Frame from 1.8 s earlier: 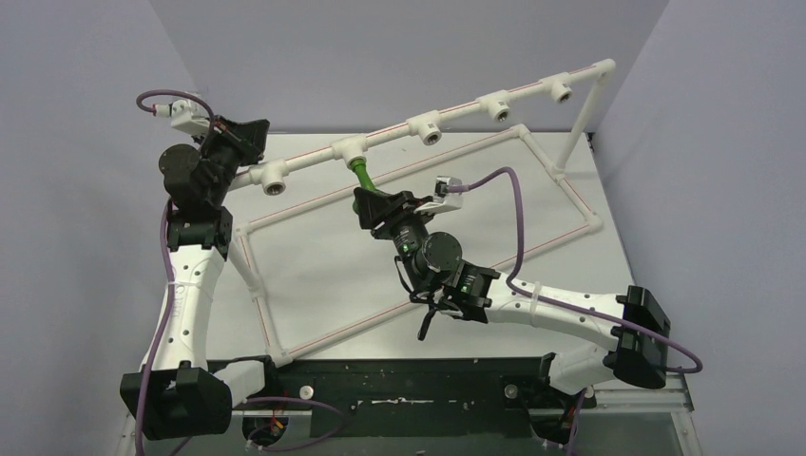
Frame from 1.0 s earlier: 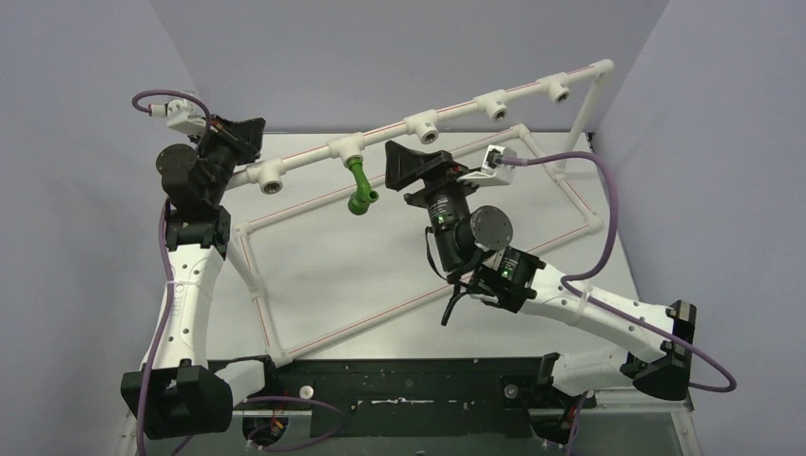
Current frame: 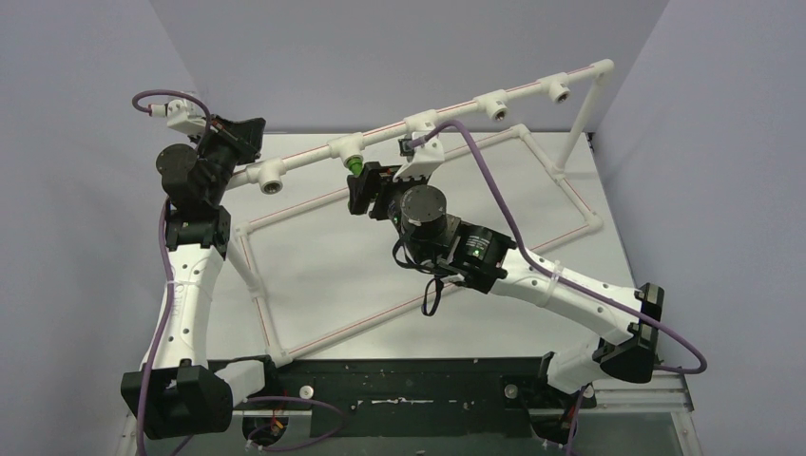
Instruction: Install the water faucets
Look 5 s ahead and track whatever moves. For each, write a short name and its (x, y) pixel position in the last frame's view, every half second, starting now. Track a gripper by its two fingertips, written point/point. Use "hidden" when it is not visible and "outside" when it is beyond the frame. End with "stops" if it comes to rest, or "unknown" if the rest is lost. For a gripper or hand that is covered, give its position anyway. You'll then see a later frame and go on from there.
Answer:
robot's right gripper: (354, 176)/(385, 173) (354, 183)/(377, 181) (358, 185)/(365, 185) (356, 185)/(363, 187) (352, 180)/(356, 185) (352, 180)/(356, 186) (353, 172)/(367, 189) (362, 185)/(389, 188) (369, 189)/(397, 158) (372, 224)/(373, 186) (376, 210)/(361, 189)

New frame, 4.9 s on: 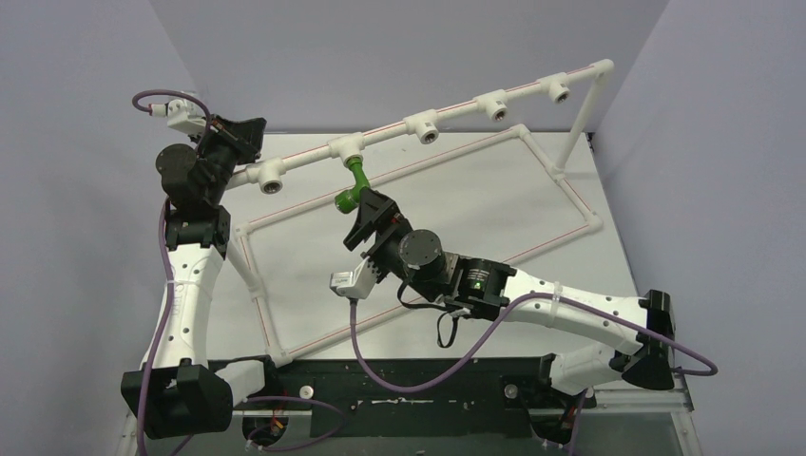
green faucet: (355, 186) (355, 186) (354, 185) (354, 182) (360, 176) (369, 175) stops
robot's right gripper: (377, 214)/(363, 191) (368, 198)/(356, 184) (361, 185)/(359, 181) (359, 183)/(362, 177) (363, 180)/(373, 176) (367, 177)/(374, 179) (369, 180)/(370, 185) (368, 180)/(369, 188) (370, 188)/(380, 209) (370, 194)/(396, 199) (372, 192)/(405, 161)

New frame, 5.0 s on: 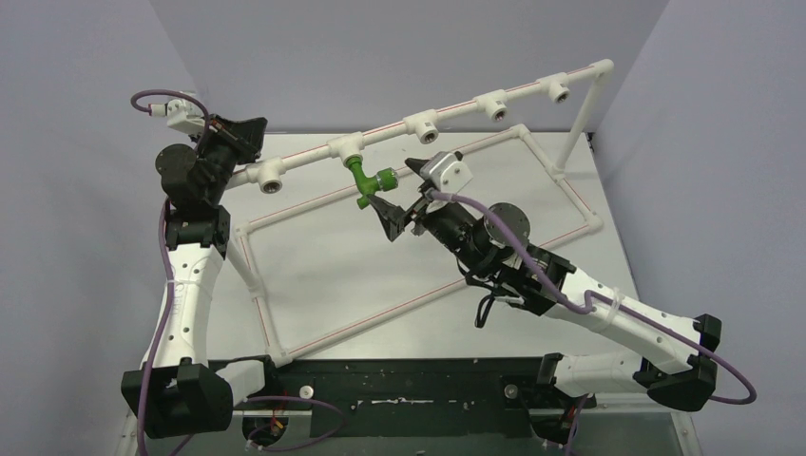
green faucet: (370, 180) (370, 180) (370, 180) (370, 181) (366, 182) (360, 184) (360, 185) (357, 186) stops
robot's right gripper: (372, 191)/(405, 161) (375, 215)/(379, 179) (369, 202)/(363, 178) (364, 183)/(364, 178) (362, 185)/(364, 180) (361, 183)/(369, 178) (362, 182)/(371, 180) (362, 185)/(369, 188) (361, 185)/(365, 190) (363, 183)/(370, 193) (372, 178)/(391, 193)

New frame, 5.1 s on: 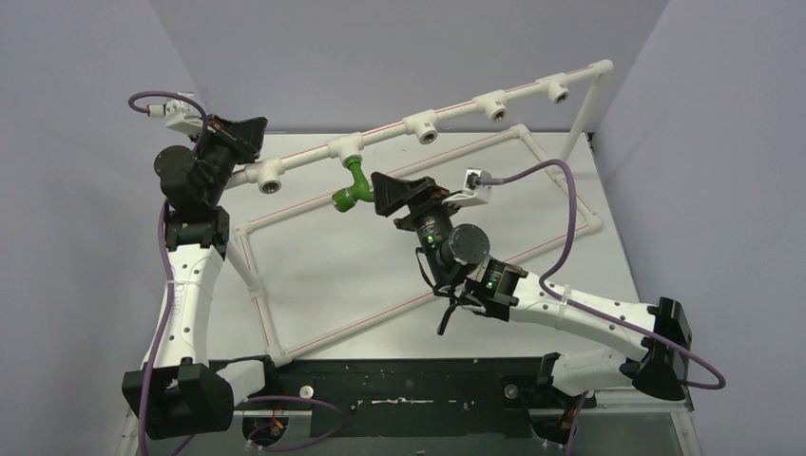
robot's right gripper: (380, 173)/(404, 181) (378, 185)/(410, 156) (376, 216)/(376, 182) (371, 201)/(358, 179) (360, 185)/(355, 179) (356, 186)/(356, 180) (357, 191)/(367, 180) (360, 190)/(371, 185) (357, 194)/(394, 167) (354, 209)/(372, 169) (356, 208)/(355, 180)

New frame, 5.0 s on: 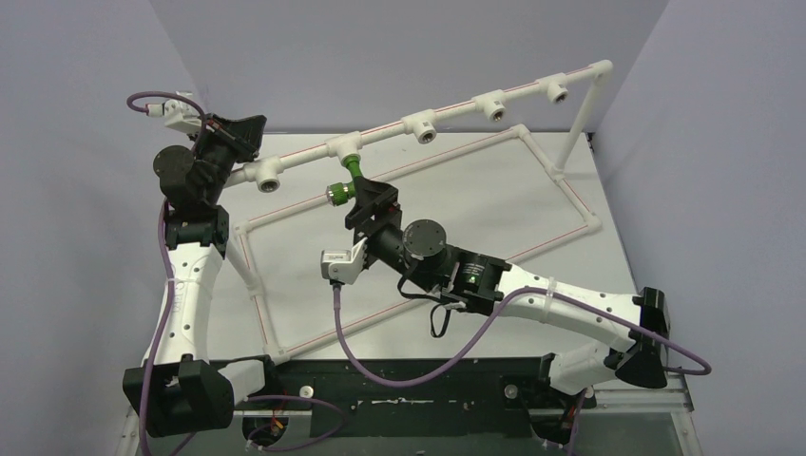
robot's left gripper: (265, 123)/(265, 123) (265, 123)/(265, 123) (264, 123)/(264, 123) (264, 123)/(264, 123) (265, 123)/(265, 123) (265, 122)/(265, 122) (269, 121)/(269, 121) (275, 115)/(275, 115) (275, 97)/(281, 94) (319, 136)/(333, 139) (325, 174)/(355, 196)
robot's right gripper: (356, 209)/(356, 180) (353, 188)/(352, 174) (353, 180)/(353, 172) (352, 182)/(357, 171) (351, 187)/(357, 172) (365, 209)/(380, 170) (422, 219)/(455, 183) (459, 223)/(500, 201) (496, 206)/(538, 201) (514, 214)/(553, 217) (531, 236)/(567, 241)

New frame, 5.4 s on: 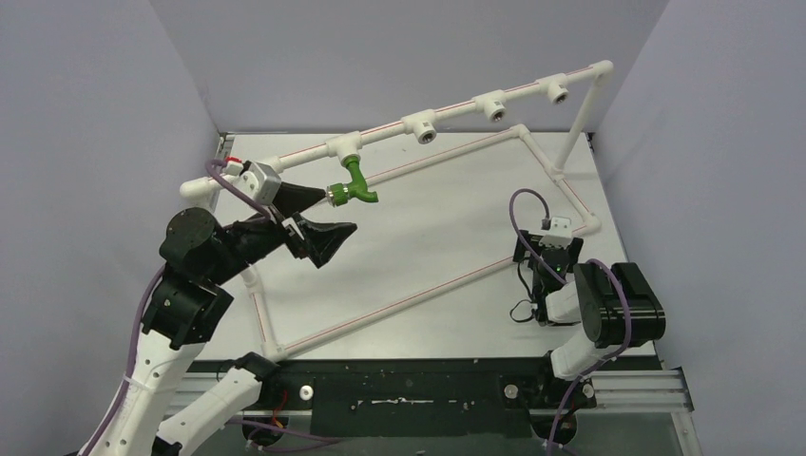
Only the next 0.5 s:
robot's left gripper: (327, 191)/(354, 220) (329, 208)/(349, 246)

